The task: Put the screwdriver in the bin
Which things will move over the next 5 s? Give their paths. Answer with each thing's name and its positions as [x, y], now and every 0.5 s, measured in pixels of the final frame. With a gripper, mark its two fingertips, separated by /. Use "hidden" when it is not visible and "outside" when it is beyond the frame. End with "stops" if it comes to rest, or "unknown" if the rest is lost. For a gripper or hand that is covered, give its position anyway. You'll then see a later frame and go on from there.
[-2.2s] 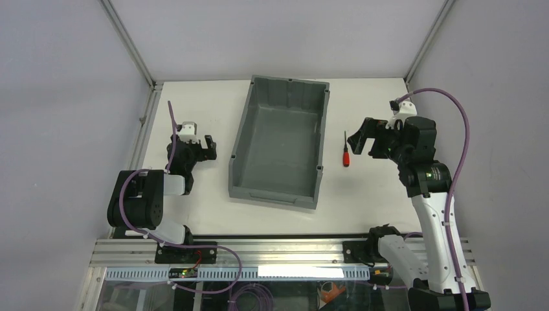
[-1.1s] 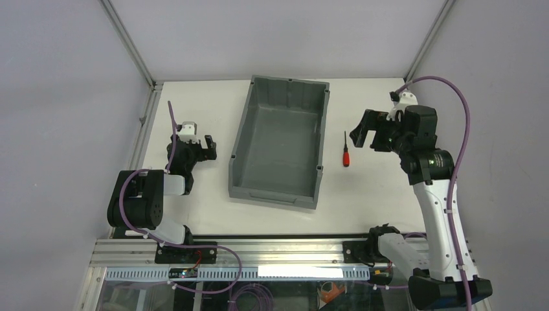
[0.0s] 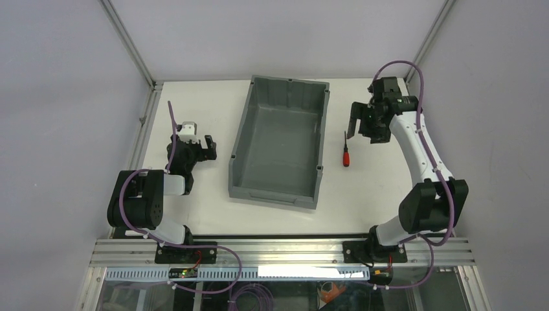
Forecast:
red-handled screwdriver: [346, 149] [346, 149] [346, 149] [346, 149] [349, 147] [354, 139] [356, 126] [341, 113] [315, 109] [294, 118] [286, 130]
right gripper: [348, 138]/[371, 143] [341, 147]/[362, 151] [340, 156]/[356, 159] [343, 160]/[351, 161] [345, 157]/[352, 158] [349, 150]/[356, 151] [351, 138]/[359, 140] [335, 128]/[343, 129] [310, 123]/[318, 125] [289, 130]/[297, 132] [281, 141]/[290, 142]

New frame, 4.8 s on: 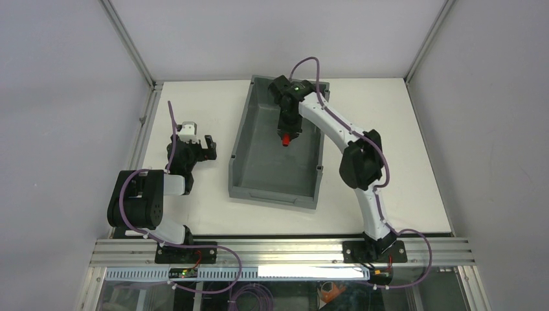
red-handled screwdriver: [287, 125] [285, 135] [283, 142] stops
right gripper: [282, 137]/[291, 138] [280, 147]/[288, 148] [278, 151]/[286, 152] [276, 153]/[286, 155] [272, 154]/[288, 156] [264, 133]/[287, 137] [276, 114]/[304, 118] [332, 105]/[356, 110] [361, 121]/[382, 127] [367, 140]/[386, 146] [369, 156]/[387, 164]

